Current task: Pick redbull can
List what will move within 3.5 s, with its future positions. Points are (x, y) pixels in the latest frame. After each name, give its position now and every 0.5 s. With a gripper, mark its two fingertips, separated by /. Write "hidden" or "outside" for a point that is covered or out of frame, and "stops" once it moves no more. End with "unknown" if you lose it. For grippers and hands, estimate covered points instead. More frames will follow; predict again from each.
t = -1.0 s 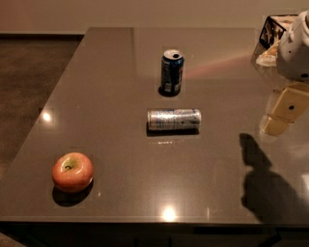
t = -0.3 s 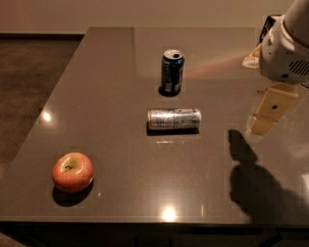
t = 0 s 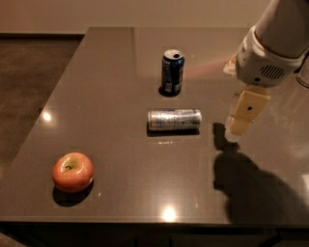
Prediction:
silver Red Bull can: (174, 120) (174, 120) (174, 120) (174, 120) (174, 120) (174, 123) (178, 116) (181, 109)
robot gripper: (231, 139)/(225, 70) (208, 140)/(204, 79) (191, 141)/(190, 87) (180, 146)/(180, 94) (171, 149)/(171, 102) (169, 137)/(170, 115) (174, 126)/(174, 110) (177, 119)/(176, 102)

